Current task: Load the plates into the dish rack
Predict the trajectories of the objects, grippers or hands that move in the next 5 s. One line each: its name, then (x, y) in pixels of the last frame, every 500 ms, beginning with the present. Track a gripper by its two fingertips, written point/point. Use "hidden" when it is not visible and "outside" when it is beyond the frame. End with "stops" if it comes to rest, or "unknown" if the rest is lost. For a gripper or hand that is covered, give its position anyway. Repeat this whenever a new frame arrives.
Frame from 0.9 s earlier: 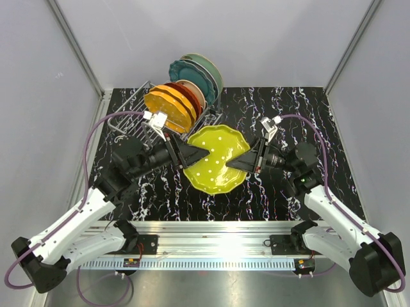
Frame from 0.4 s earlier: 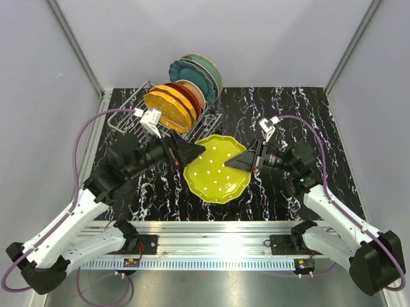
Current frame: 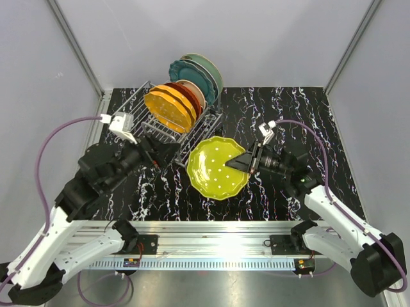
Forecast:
green polka-dot plate: (218, 168) (217, 138) (199, 137) (185, 137) (177, 133) (177, 124) (173, 121) (169, 118) (165, 118) (163, 119) (161, 121)
robot's left gripper: (159, 139)/(180, 143) (143, 133)/(169, 136) (147, 125)/(173, 131) (145, 127)/(171, 133) (141, 122)/(168, 128) (137, 110)/(164, 116) (135, 108)/(162, 113) (132, 106)/(159, 110) (130, 110)/(157, 114) stops
robot's right gripper: (226, 163)/(228, 163) (226, 133)/(229, 131) (206, 131)/(210, 128) (190, 134)/(193, 130) (180, 129)/(184, 124) (179, 118)/(183, 112) (176, 118)/(180, 113) (170, 114)/(174, 109) (164, 114)/(168, 109) (162, 117)/(166, 112) (161, 119)/(167, 113)

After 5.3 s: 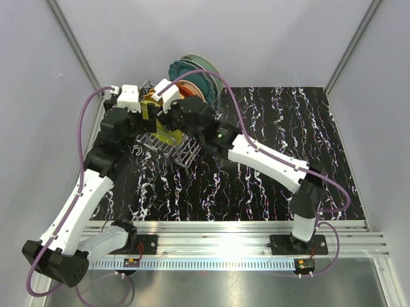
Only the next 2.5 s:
robot's left gripper: (126, 111)/(153, 113) (124, 112)/(150, 114) (121, 112)/(148, 113) (107, 117)/(136, 117) (116, 151)/(141, 150) (114, 152)/(140, 150)
robot's right gripper: (156, 115)/(165, 106) (154, 115)/(167, 103) (164, 105)/(184, 88) (239, 101)/(263, 96) (257, 136)/(280, 136) (268, 142)/(290, 148)

